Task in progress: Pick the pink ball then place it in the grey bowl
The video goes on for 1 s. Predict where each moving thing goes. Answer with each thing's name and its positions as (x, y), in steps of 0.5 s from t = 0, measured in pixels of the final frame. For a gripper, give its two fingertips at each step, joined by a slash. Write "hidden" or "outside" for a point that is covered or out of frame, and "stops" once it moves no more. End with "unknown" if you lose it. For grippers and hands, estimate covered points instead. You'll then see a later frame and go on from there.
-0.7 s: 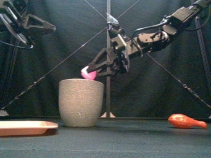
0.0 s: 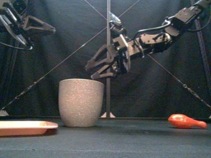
right gripper: (86, 69)/(92, 78) (131, 41)/(129, 54) (156, 31)/(150, 45)

